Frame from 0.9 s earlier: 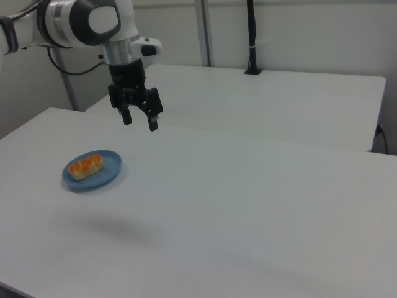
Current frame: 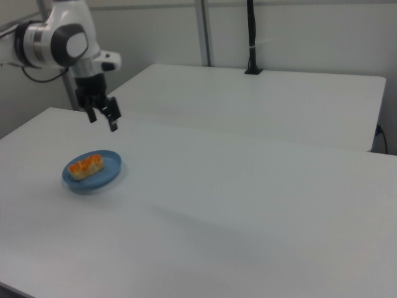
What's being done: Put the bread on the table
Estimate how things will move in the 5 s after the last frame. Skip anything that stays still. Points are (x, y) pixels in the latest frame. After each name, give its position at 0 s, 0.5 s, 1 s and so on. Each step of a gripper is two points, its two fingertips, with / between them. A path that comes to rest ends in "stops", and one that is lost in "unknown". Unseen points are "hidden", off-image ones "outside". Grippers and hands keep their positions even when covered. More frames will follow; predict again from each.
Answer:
golden bread roll: (86, 167) (86, 167) (86, 167) (86, 167) (108, 174) (155, 191) (201, 209) (249, 247) (276, 272) (284, 278) (291, 284)
gripper: (113, 132)/(94, 123) (90, 156)/(77, 146) (91, 167)/(79, 157) (91, 171)/(81, 162) (90, 164)/(86, 161) (126, 149)/(118, 148) (210, 201)/(198, 199) (261, 250)/(246, 248) (300, 288)/(279, 287) (309, 281)/(269, 278) (216, 170)/(183, 161)

